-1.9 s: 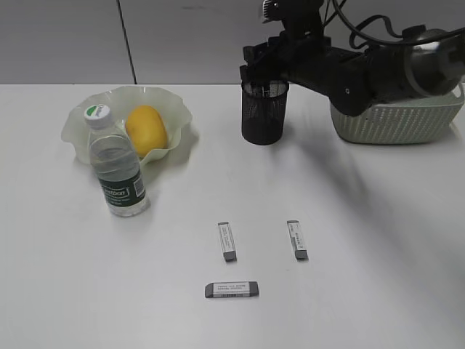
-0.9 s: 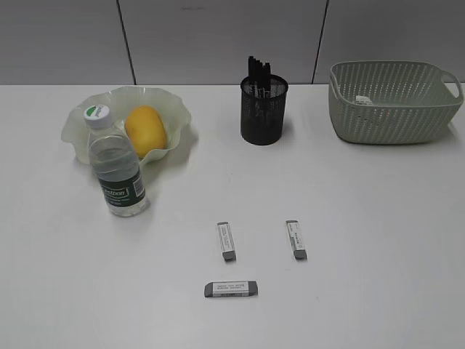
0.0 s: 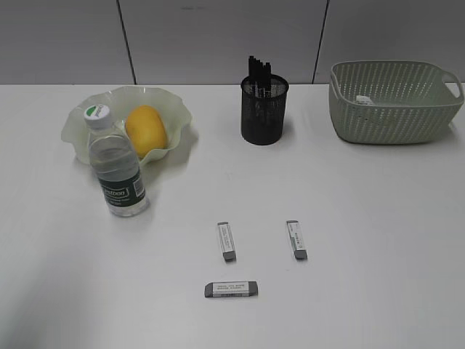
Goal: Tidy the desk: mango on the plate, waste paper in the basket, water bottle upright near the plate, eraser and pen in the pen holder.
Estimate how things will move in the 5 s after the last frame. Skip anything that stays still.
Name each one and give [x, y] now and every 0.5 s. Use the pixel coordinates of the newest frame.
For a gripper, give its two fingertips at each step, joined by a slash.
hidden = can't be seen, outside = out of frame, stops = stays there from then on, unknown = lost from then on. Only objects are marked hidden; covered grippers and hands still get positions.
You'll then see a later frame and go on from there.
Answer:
grey eraser with white sleeve: [231, 289] [231, 289] [231, 289] [231, 289] [231, 289] [270, 100] [275, 34] [269, 47] [266, 75] [264, 103] [263, 125]
robot's left gripper: outside [140, 215]/[161, 235] [226, 272]/[231, 310] [232, 279]/[235, 302] [230, 285]/[233, 307] [281, 112]/[289, 120] [265, 24]/[274, 27] [268, 52]/[276, 55] [257, 55]/[273, 60] [253, 52]/[270, 56] [133, 147]/[136, 150]

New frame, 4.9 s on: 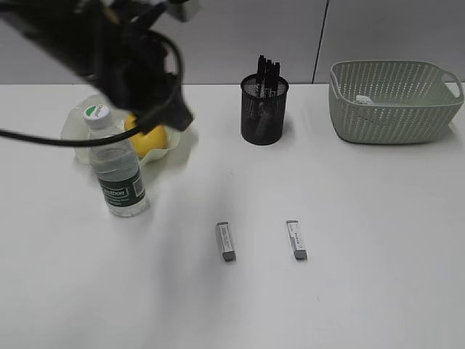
grey eraser with white sleeve: [296, 240] [296, 240] [296, 240] [296, 240] [296, 240] [296, 240] [278, 123] [274, 53] hidden hidden hidden
robot's left gripper: [183, 118]/[186, 120] outside outside stops
robot's right gripper: outside outside outside outside [386, 210]/[415, 206] [280, 225]/[305, 222] [285, 173]/[295, 171] [280, 20]/[289, 20] [263, 45]/[281, 43] [355, 55]/[388, 44] outside

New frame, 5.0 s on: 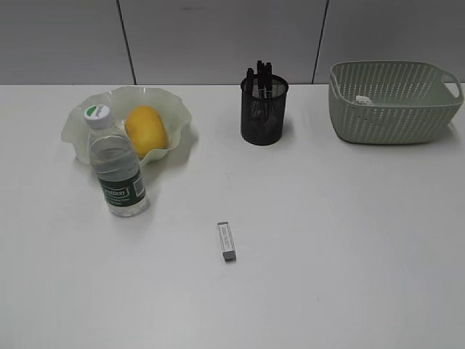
grey eraser with white sleeve: [227, 241] [227, 241] [227, 241] [227, 241] [227, 241] [224, 242] [257, 131] [273, 63] [270, 76] hidden hidden
robot's left gripper: outside outside outside [136, 200]/[154, 207] [208, 228]/[244, 226] [218, 229]/[231, 229] [281, 102]/[290, 103] [266, 36]/[273, 37] [270, 47]/[279, 49] [265, 37]/[280, 40] [201, 63]/[207, 66]

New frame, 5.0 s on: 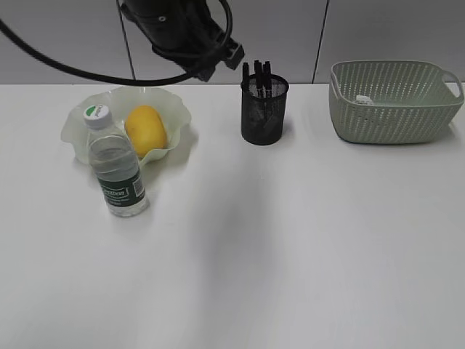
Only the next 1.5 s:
robot's left gripper: [201, 71]/[207, 73] outside outside outside

